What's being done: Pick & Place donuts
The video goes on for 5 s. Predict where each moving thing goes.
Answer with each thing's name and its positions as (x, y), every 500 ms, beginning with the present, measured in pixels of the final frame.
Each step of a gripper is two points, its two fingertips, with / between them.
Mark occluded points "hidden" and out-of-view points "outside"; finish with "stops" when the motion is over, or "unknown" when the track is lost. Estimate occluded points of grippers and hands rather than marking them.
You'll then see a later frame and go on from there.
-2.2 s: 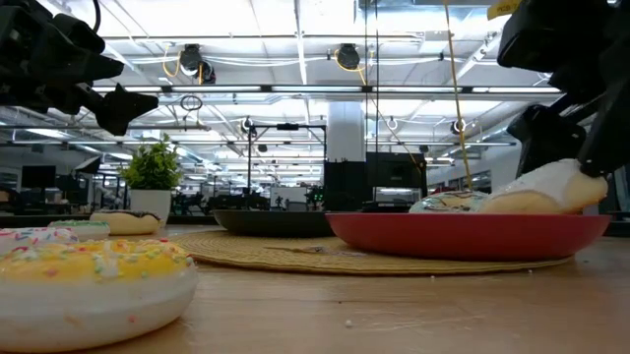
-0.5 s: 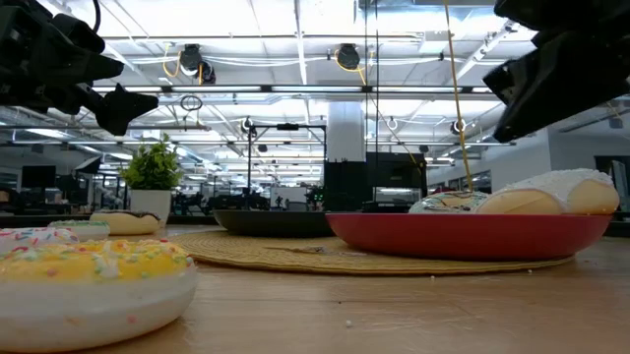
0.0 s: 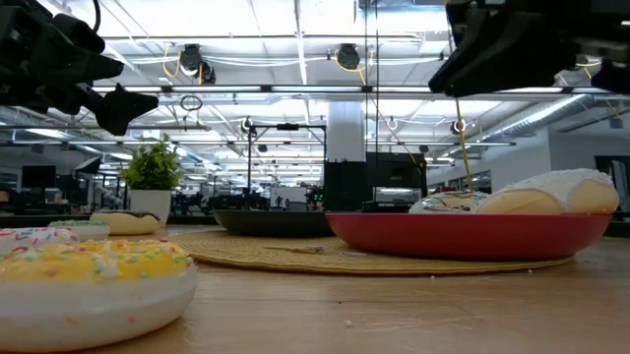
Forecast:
robot's left gripper: (160, 102)/(127, 71) (160, 102)/(127, 71) (160, 102)/(127, 70) (164, 73)/(132, 40) (170, 105)/(156, 78) (139, 179)/(148, 168) (133, 216)/(128, 224) (132, 218)/(130, 224) (141, 211)/(141, 208) (125, 198)/(121, 204) (122, 210)/(116, 221)
robot's right gripper: (439, 90)/(431, 87) (370, 43)/(369, 46) (364, 71)/(366, 73) (389, 108)/(391, 109) (389, 113)/(391, 114) (389, 113)/(391, 114) (389, 111)/(391, 113) (389, 115)/(391, 116) stops

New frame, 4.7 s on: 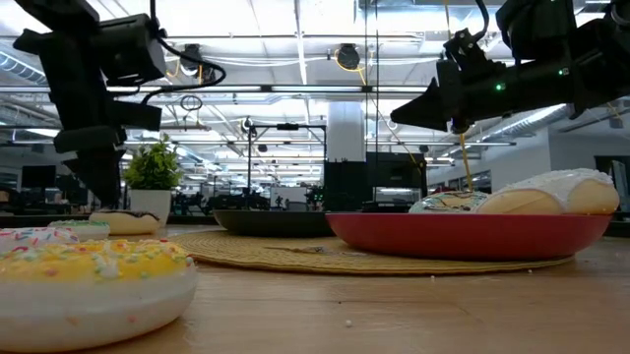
chocolate frosted donut: (125, 222) (130, 219) (134, 216) (139, 213) (183, 168) (227, 123) (272, 107) (315, 118) (354, 116) (396, 148) (400, 173)
robot's left gripper: (121, 201)/(117, 209) (120, 218)/(109, 232) (124, 224)/(118, 232) (144, 211)/(142, 215) (187, 173)/(186, 174) (235, 124)/(234, 123) (262, 107)/(259, 109) (320, 113)/(315, 118) (355, 111)/(348, 116) (391, 152)/(383, 159) (391, 168)/(384, 173)

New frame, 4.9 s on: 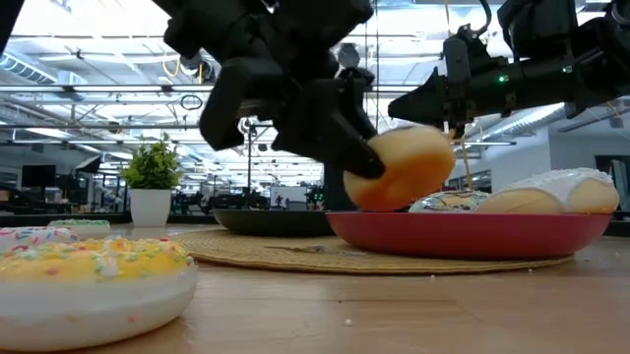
chocolate frosted donut: (400, 168) (404, 191) (412, 191) (427, 204) stops
robot's left gripper: (391, 165)/(383, 172) (395, 192)/(389, 198) (403, 183)/(402, 185) (407, 178)/(391, 193) (354, 71)/(357, 75) (273, 109)/(289, 110) (260, 190)/(278, 190) (257, 216)/(275, 221) (251, 209)/(269, 215) (247, 215)/(265, 219) (245, 223)/(264, 227)
robot's right gripper: (387, 110)/(388, 113) (387, 111)/(388, 114) (387, 114)/(389, 117) (387, 114)/(389, 117) (387, 114)/(389, 117) (387, 114)/(389, 117) (387, 114)/(389, 117) (388, 118)/(389, 121) stops

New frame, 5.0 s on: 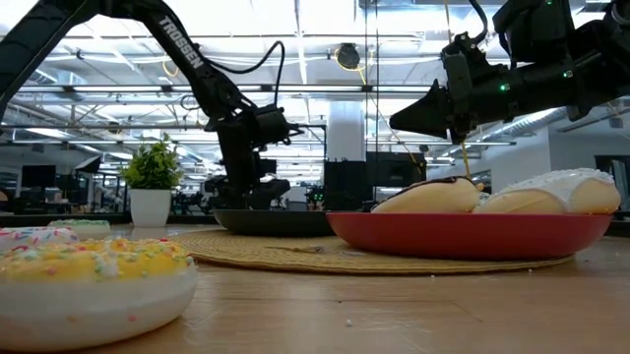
small golden donut: hidden hidden (282, 197) (321, 158) (324, 178) (319, 197) (315, 204) (311, 208) (311, 208) hidden hidden
robot's left gripper: (245, 223)/(264, 227) (252, 222)/(262, 225) (280, 193)/(285, 193) (322, 154)/(325, 154) (321, 183)/(324, 187) (315, 202)/(319, 205) (310, 207)/(314, 209) (309, 211)/(314, 213) (305, 210)/(315, 215) (301, 195)/(313, 202) (232, 132)/(236, 126)

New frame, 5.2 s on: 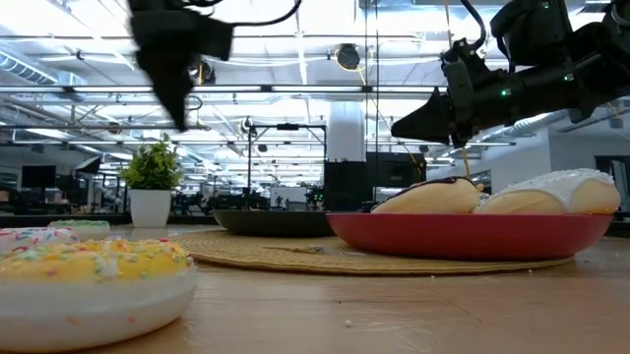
small green sprinkled donut: (79, 231) (79, 231) (79, 231) (79, 231) (79, 231) (99, 228) (124, 224) (158, 218) (225, 192) (282, 144) (307, 106)
robot's left gripper: (184, 136)/(182, 128) (85, 198)/(80, 203) (87, 211)/(86, 212) (89, 213)/(93, 216) (80, 239)/(77, 248) (77, 241)/(75, 246) (104, 241)/(101, 244) (171, 233)/(172, 232) (237, 208)/(238, 204) (302, 151)/(305, 146) (328, 102)/(333, 96)
robot's right gripper: (390, 131)/(392, 133) (389, 125)/(390, 127) (388, 116)/(389, 119) (388, 118)/(389, 120) (388, 118)/(389, 120) (388, 118)/(389, 121) stops

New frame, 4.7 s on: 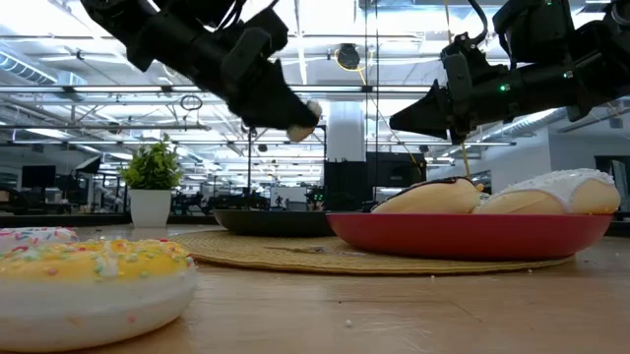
small green sprinkled donut: (303, 121) (310, 96) (308, 94) (294, 112) (282, 130) (275, 154) (265, 175) (263, 181) (271, 187) (266, 210) (267, 210)
robot's left gripper: (317, 128)/(320, 122) (326, 92)/(334, 87) (312, 95)/(324, 94) (292, 115)/(305, 116) (282, 133)/(296, 134) (277, 160)/(290, 158) (269, 182)/(281, 179) (270, 188)/(281, 185) (275, 196)/(287, 193) (276, 216)/(286, 217) (278, 215)/(288, 216)

